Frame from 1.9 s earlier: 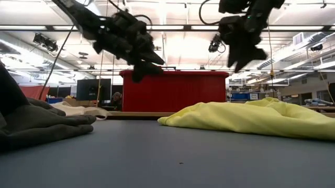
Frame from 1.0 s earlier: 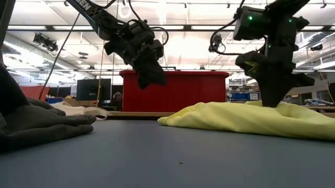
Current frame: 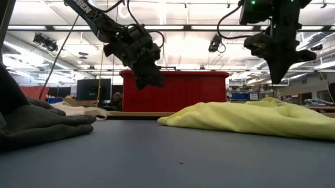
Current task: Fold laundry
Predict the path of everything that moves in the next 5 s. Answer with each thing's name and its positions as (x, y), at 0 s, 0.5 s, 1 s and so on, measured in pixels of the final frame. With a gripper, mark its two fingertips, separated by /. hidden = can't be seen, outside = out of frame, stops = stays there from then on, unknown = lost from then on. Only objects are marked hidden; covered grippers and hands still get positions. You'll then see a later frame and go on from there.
robot's right gripper: (276, 84)/(276, 84) (260, 101)/(265, 103) (263, 113)/(267, 114) (278, 106)/(278, 106) (294, 77)/(294, 77) (275, 88)/(277, 90) (285, 103)/(290, 104) (286, 112)/(289, 113) (293, 90)/(293, 90) (298, 81)/(298, 81) (302, 77)/(302, 77)

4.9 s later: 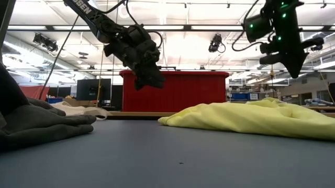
yellow T-shirt: (264, 119) (264, 119) (264, 119) (264, 119) (264, 119) (264, 119) (261, 118) (261, 116) (271, 118) (280, 119) (280, 120)
robot's left gripper: (163, 87)/(165, 82) (160, 90)/(163, 84) (157, 92)/(159, 87) (157, 92)/(159, 86) (166, 85)/(167, 79) (184, 73)/(184, 68) (182, 90)/(185, 84) (173, 30)/(177, 22) (211, 47)/(217, 36) (248, 95)/(261, 79) (248, 117)/(258, 109)
robot's right gripper: (297, 78)/(297, 78) (317, 79)/(323, 76) (324, 79)/outside (317, 79)/(334, 73) (252, 76)/(264, 80) (238, 94)/(250, 99) (241, 125)/(245, 126) (313, 90)/(308, 93) outside (327, 43)/(322, 61) (303, 52)/(304, 67)

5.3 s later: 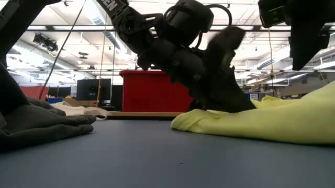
yellow T-shirt: (280, 120) (248, 108) (240, 114) (237, 126) (234, 137) (223, 130) (212, 123) (204, 118) (217, 121) (230, 124) (231, 124)
robot's left gripper: (258, 113)/(259, 112) (107, 33)/(107, 32) (147, 68)/(149, 62) (205, 90)/(210, 85) (195, 80)/(195, 79) (167, 69)/(167, 67) (150, 74)/(150, 71) (142, 81)/(143, 78) (146, 73)/(145, 67) (134, 114)/(135, 112) (155, 87)/(155, 82)
robot's right gripper: (295, 58)/(298, 70) (304, 59)/(304, 70) (269, 76)/(273, 82) (266, 96)/(267, 99) (293, 111)/(294, 111) (231, 89)/(238, 96) (199, 119)/(200, 119) (182, 90)/(186, 93) (215, 110)/(221, 116) (276, 106)/(279, 102) (202, 88)/(211, 93)

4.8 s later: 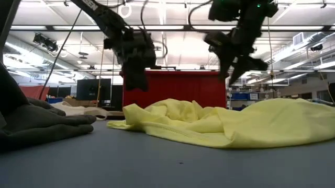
yellow T-shirt: (231, 124) (231, 124) (236, 120) (239, 116) (225, 110) (232, 118) (232, 118) (227, 113) (207, 98) (197, 89) (200, 109)
robot's left gripper: (147, 91)/(147, 87) (163, 88)/(164, 81) (144, 124)/(145, 123) (125, 94)/(125, 93) (133, 66)/(134, 65) (144, 63)/(150, 52) (154, 104)/(154, 103) (140, 77)/(140, 77) (120, 30)/(120, 30) (114, 25)/(114, 25) (113, 59)/(114, 59)
robot's right gripper: (218, 82)/(226, 87) (203, 116)/(212, 119) (269, 91)/(269, 91) (280, 69)/(280, 69) (286, 52)/(286, 52) (282, 66)/(282, 66) (286, 66)/(286, 66) (312, 63)/(312, 63) (276, 34)/(277, 35) (265, 22)/(265, 22) (235, 46)/(238, 46)

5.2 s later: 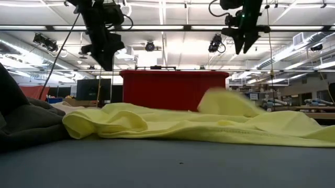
yellow T-shirt: (202, 124) (202, 125) (202, 126) (211, 126) (239, 130) (246, 132) (246, 132) (246, 132) (242, 134) (236, 137) (230, 139)
robot's left gripper: (107, 71)/(111, 71) (122, 53)/(123, 44) (131, 77)/(133, 66) (127, 85)/(130, 69) (133, 74)/(134, 47) (132, 90)/(135, 81) (131, 101)/(130, 98) (149, 98)/(140, 101) (138, 123)/(128, 125) (76, 111)/(75, 111) (87, 88)/(83, 85)
robot's right gripper: (237, 55)/(244, 54) (242, 64)/(246, 70) (237, 108)/(240, 111) (284, 129)/(283, 130) outside (291, 74)/(297, 81) (206, 90)/(215, 100) (189, 83)/(203, 91) (192, 139)/(213, 145) outside outside

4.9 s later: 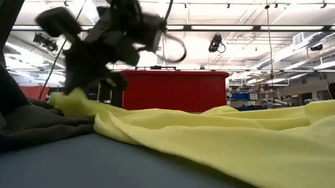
yellow T-shirt: (230, 139) (229, 138) (229, 138) (232, 138) (232, 138) (232, 138) (232, 138) (232, 138) (222, 127) (233, 76) (222, 62)
robot's left gripper: (70, 97)/(67, 95) (138, 71)/(137, 69) (129, 100)/(129, 99) (116, 122)/(116, 122) (110, 93)/(110, 93) (70, 92)/(67, 91) (93, 101)/(77, 99) (98, 121)/(88, 122) (88, 105)/(88, 105) (108, 32)/(108, 32) outside
robot's right gripper: outside (315, 59)/(316, 59) (307, 117)/(309, 117) outside outside outside outside (334, 183)/(330, 175) outside outside outside

